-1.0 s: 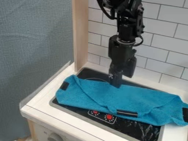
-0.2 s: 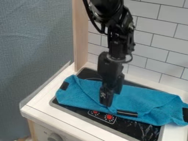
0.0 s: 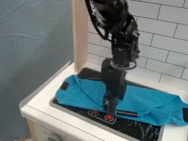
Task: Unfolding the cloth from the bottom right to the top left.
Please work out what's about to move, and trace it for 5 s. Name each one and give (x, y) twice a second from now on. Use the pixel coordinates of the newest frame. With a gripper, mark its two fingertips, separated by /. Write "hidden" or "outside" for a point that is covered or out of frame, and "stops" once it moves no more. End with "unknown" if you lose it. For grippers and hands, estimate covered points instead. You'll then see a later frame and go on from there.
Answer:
blue cloth with black tabs: (123, 102) (123, 102) (123, 102) (123, 103) (124, 104) (124, 106) (126, 102) stops
black robot gripper: (110, 114)/(120, 100) (116, 123)/(126, 109) (119, 127)/(128, 113) (121, 125)/(128, 115) (124, 122)/(127, 117) (135, 111)/(138, 109) (147, 83)/(149, 81) (147, 79)/(149, 77) (143, 82)/(146, 80) (140, 85)/(143, 84) (140, 88)/(144, 81)

